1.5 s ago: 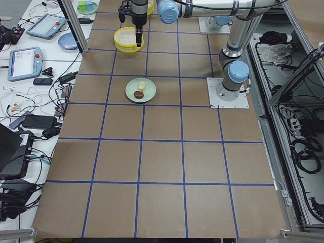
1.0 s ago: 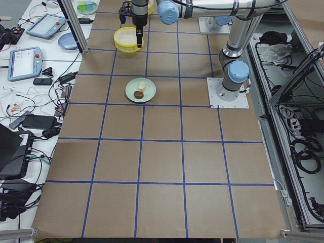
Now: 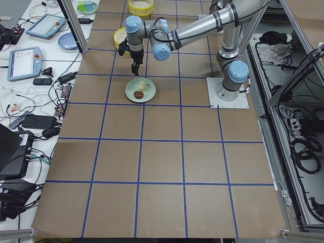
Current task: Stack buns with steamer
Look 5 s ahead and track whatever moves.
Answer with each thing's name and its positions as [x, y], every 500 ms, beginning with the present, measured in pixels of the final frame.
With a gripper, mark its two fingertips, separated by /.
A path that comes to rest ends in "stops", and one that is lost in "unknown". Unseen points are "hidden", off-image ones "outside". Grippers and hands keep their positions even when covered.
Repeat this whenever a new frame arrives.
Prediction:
pale cream bun: [142, 86] [142, 86] [142, 86] [141, 85] [138, 83] [135, 81] hidden hidden hidden hidden hidden
left gripper: [138, 76]/[133, 72] [140, 81]/[136, 77] [142, 87]/[138, 82] [142, 88]/[138, 84] [139, 85]/[136, 82] [137, 83]/[133, 80] [132, 60]/[128, 58] [130, 47]/[126, 45] [133, 43]/[128, 40] stops

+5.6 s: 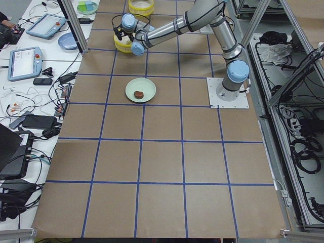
brown bun: [139, 95] [139, 95] [139, 95] [139, 95] [139, 95] [139, 95] [138, 95] [136, 95] [134, 85] [131, 75] [128, 64]
yellow steamer tier: [141, 7] [141, 5] [141, 3] [136, 5] [132, 12] [128, 23] [126, 30] [127, 31] stops
left gripper: [133, 42]/[126, 37] [128, 49]/[124, 45] [124, 57]/[122, 52] [129, 78]/[125, 74] [131, 90]/[130, 85] [132, 96]/[136, 90] [132, 99]/[140, 93] [131, 98]/[140, 95] [129, 87]/[138, 86] [127, 77]/[135, 76] [124, 66]/[132, 66]

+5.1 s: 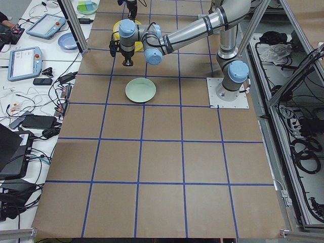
brown bun: [128, 63] [128, 54] [128, 44] [128, 33] [127, 28] stops
left gripper: [124, 65]/[132, 65] [124, 55]/[132, 56] [125, 46]/[132, 46] [125, 33]/[133, 36] [124, 28]/[133, 33] [124, 28]/[134, 33] [124, 27]/[135, 33] [126, 36]/[133, 38] [130, 47]/[130, 43] [136, 49]/[135, 44] [143, 49]/[142, 45]

